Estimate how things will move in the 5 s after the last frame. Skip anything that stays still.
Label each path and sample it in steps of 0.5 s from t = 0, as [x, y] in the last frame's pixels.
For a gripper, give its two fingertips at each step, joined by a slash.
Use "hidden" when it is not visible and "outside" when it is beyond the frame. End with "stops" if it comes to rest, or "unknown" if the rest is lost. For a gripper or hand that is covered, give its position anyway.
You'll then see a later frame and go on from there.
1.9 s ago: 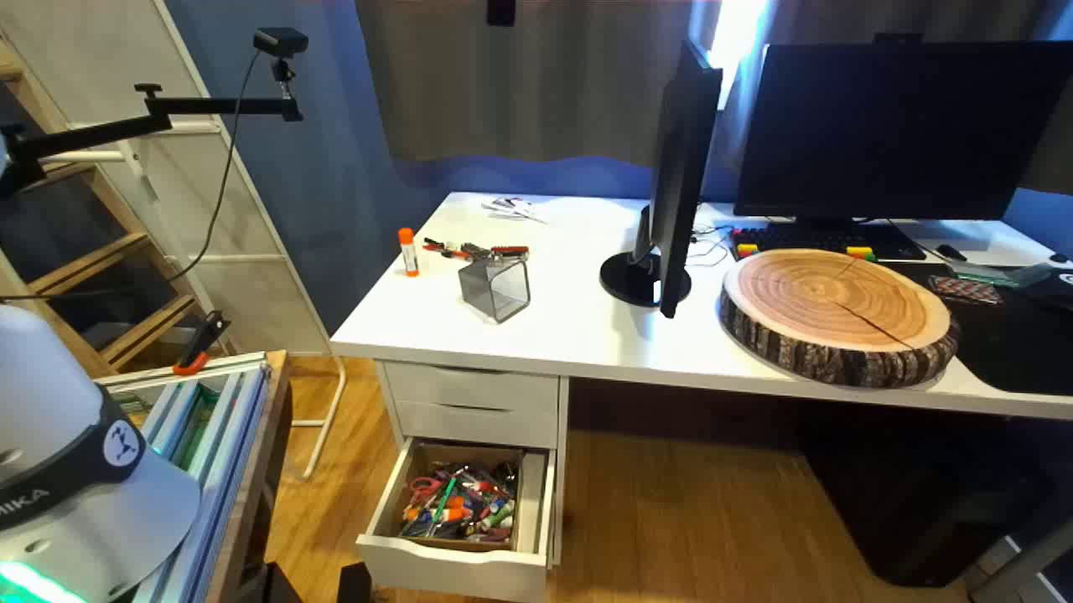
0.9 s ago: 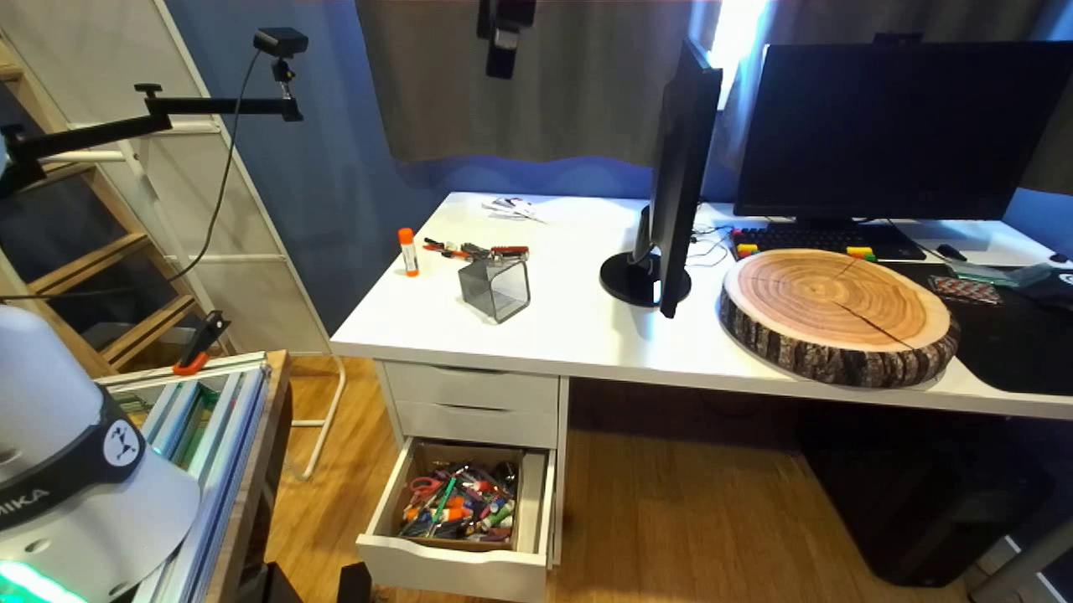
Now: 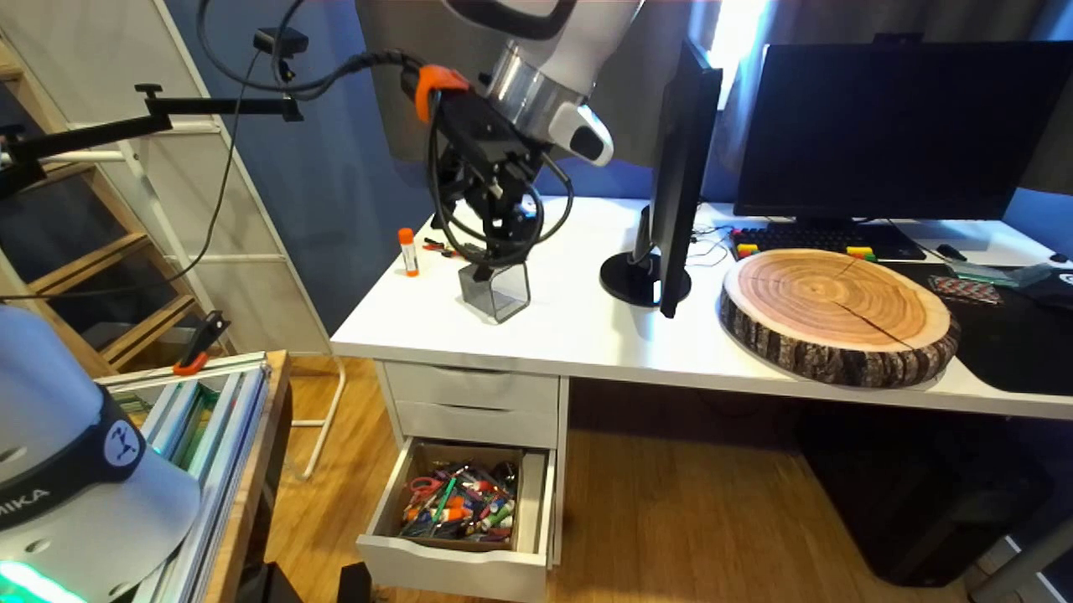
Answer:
gripper: [481, 278]/[442, 231] [478, 334]/[437, 288] [482, 332]/[440, 286] [468, 351]/[426, 305] [441, 375]/[400, 338] [441, 411]/[399, 381] [452, 434]/[405, 417] [451, 436]/[405, 419] [447, 436]/[400, 423] [439, 445]/[393, 436] [452, 460]/[408, 451]

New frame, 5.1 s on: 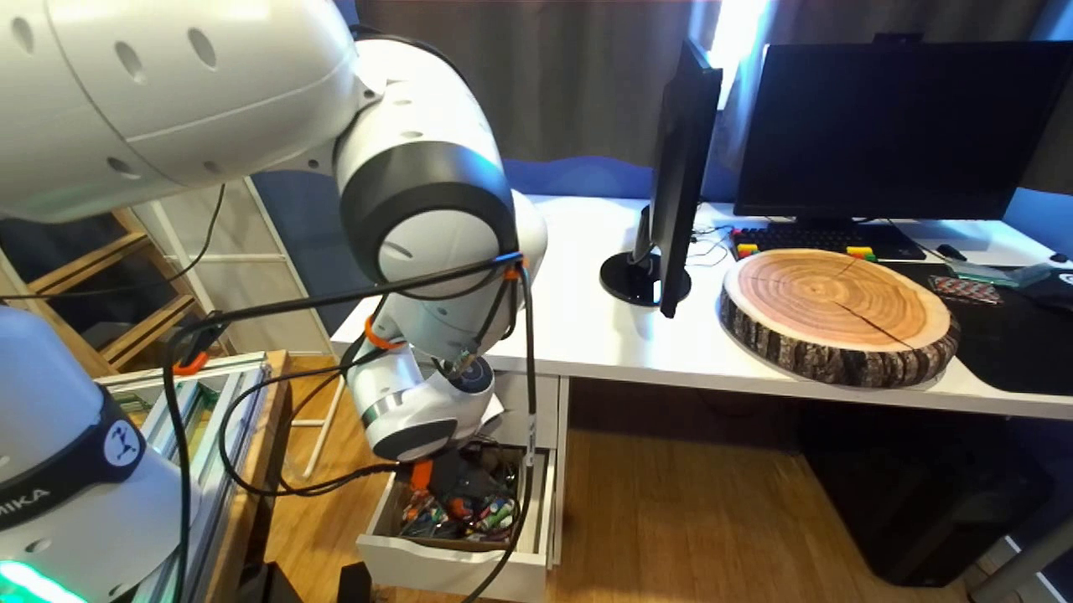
gripper: [458, 465]/[414, 455] [461, 479]/[418, 470] [464, 490]/[422, 479] [470, 496]/[429, 484] [464, 499]/[437, 490] [471, 498]/[432, 486] [461, 496]/[442, 489] [451, 492]/[449, 491] [453, 497]/[441, 493] [454, 502]/[435, 494] [448, 499]/[444, 497]

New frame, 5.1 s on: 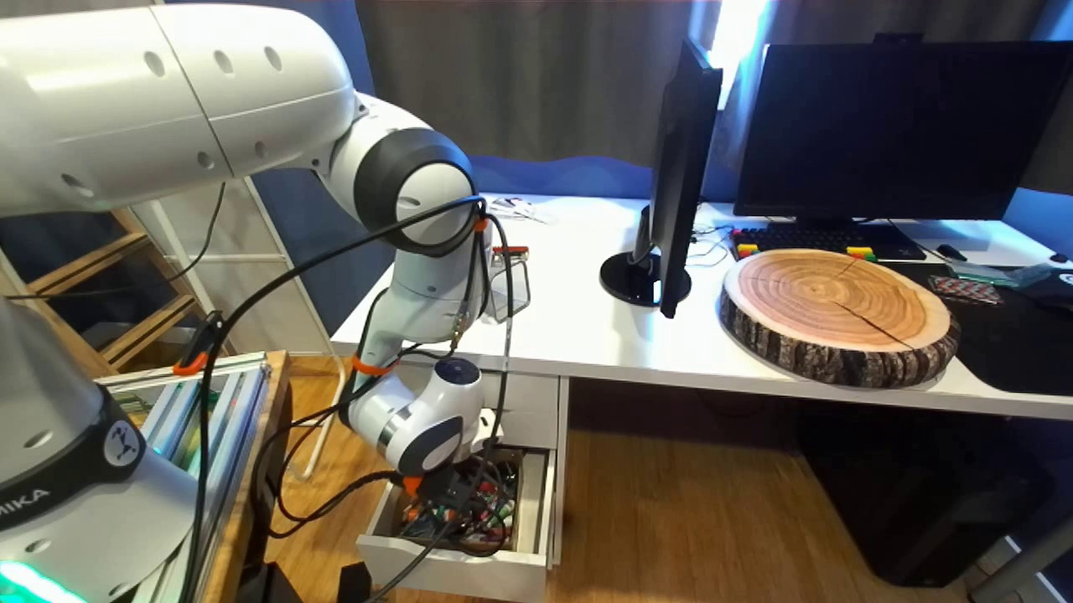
green pen: hidden hidden hidden [475, 506] [480, 502] [486, 501] [493, 501] stops
gripper: [448, 499]/[444, 497] [451, 501]/[447, 499] [456, 504]/[452, 502] [460, 499]/[456, 497] [460, 490]/[455, 488] [460, 477]/[456, 475] [470, 476]/[465, 473] [479, 477]/[460, 465] [493, 487]/[462, 458] [504, 498]/[478, 466] [509, 494]/[495, 476]

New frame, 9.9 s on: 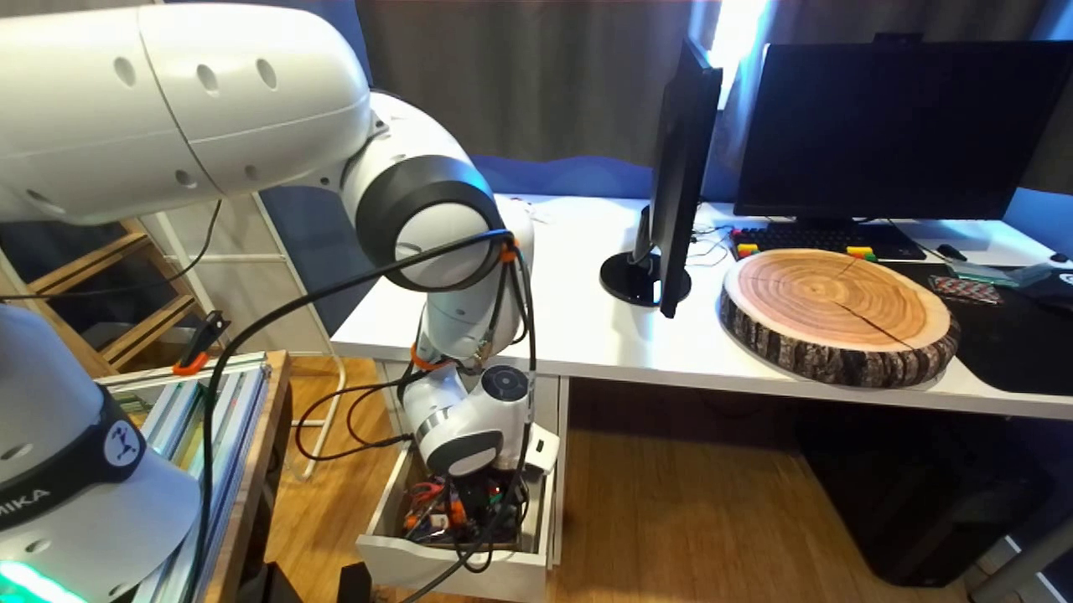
green pen: [486, 508] [485, 487] [484, 467] [483, 431] [486, 408] [498, 417] [512, 400] [516, 355] [537, 333] [556, 327] [569, 324]
gripper: [507, 495]/[504, 490] [504, 492]/[501, 487] [499, 463]/[496, 458] [498, 420]/[494, 415] [492, 394]/[488, 389] [513, 416]/[509, 411] [522, 389]/[518, 385] [532, 336]/[527, 334] [551, 309]/[546, 307] [571, 307]/[566, 306] [577, 317]/[563, 311]

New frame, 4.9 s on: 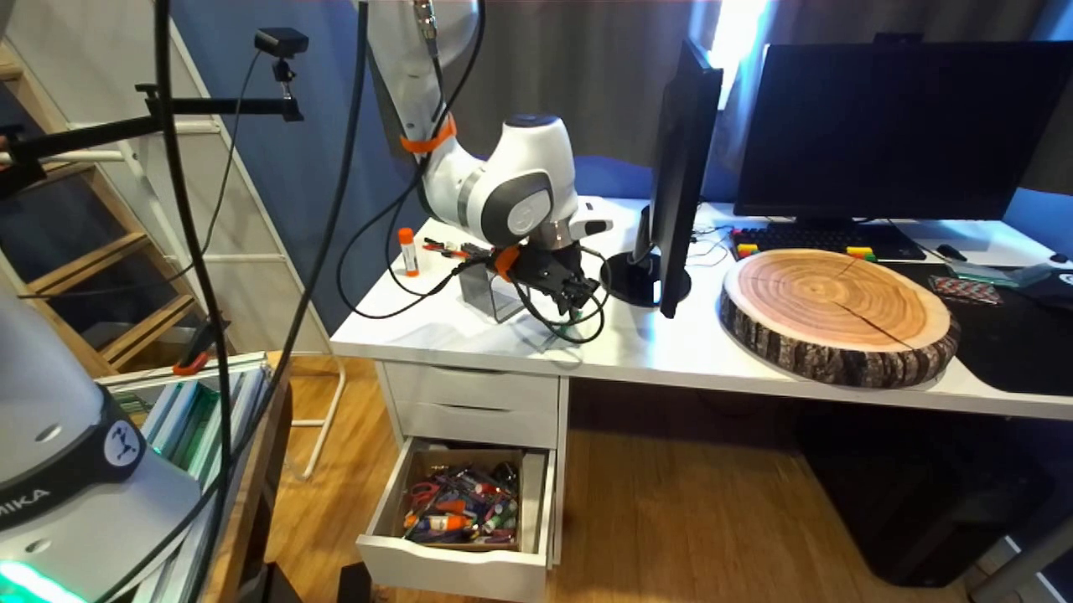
gripper: [574, 315]/[565, 312] [576, 316]/[547, 303] [568, 310]/[530, 289] [541, 286]/[501, 263] [519, 292]/[480, 266] [510, 291]/[474, 264] [495, 281]/[479, 268] [482, 262]/[480, 261] [461, 262]/[458, 261] [469, 272]/[466, 272] [485, 280]/[481, 281]

